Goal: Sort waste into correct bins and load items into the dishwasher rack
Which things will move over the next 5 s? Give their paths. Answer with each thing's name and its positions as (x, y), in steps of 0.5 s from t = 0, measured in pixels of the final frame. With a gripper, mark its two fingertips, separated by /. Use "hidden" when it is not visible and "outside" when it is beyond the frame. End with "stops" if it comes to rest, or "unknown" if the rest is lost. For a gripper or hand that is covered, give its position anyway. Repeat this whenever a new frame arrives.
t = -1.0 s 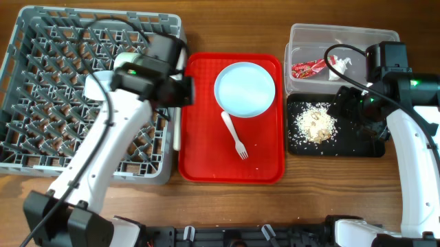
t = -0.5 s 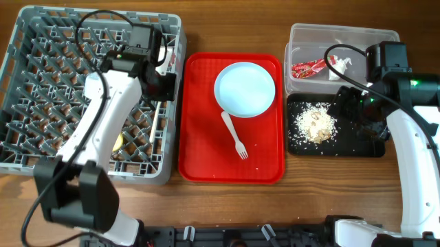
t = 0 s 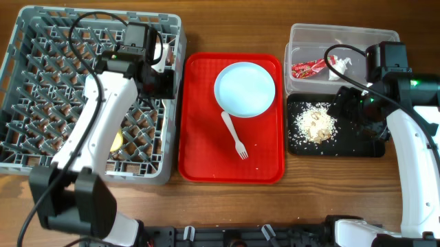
white plastic fork: (234, 135) (234, 135) (234, 136) (222, 131) (196, 119) (169, 106) (158, 104) (159, 108) stops
light blue plate: (245, 89) (245, 89) (245, 89) (245, 89) (245, 89) (245, 89) (245, 89) (245, 89) (239, 92) (222, 100) (203, 81)
robot's left gripper: (162, 90)/(176, 90) (218, 121)/(236, 118) (226, 135)/(239, 133) (229, 135)/(232, 134) (215, 133)/(217, 133) (165, 94)/(167, 94) (151, 93)/(166, 94) (210, 75)/(232, 83) (242, 105)/(259, 120) (245, 120)/(245, 120) (234, 75)/(234, 75)

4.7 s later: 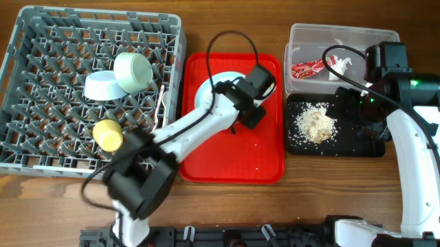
light blue plate: (224, 98) (188, 70) (171, 67) (166, 80) stops
robot's left gripper: (249, 113)/(249, 113) (205, 59)/(205, 59) (170, 60)/(173, 59) (147, 62)/(173, 55) (111, 113)/(146, 97) (103, 135)/(141, 124) (104, 149)/(142, 139) stops
robot's right gripper: (333, 112)/(370, 128) (333, 112)/(370, 128) (333, 112)/(370, 128) (324, 104)/(361, 117) (312, 85)/(347, 92) (324, 128)/(363, 129) (326, 137)/(366, 137) (331, 131)/(377, 127) (319, 122)/(362, 115) (307, 128)/(344, 122) (307, 128)/(344, 122)

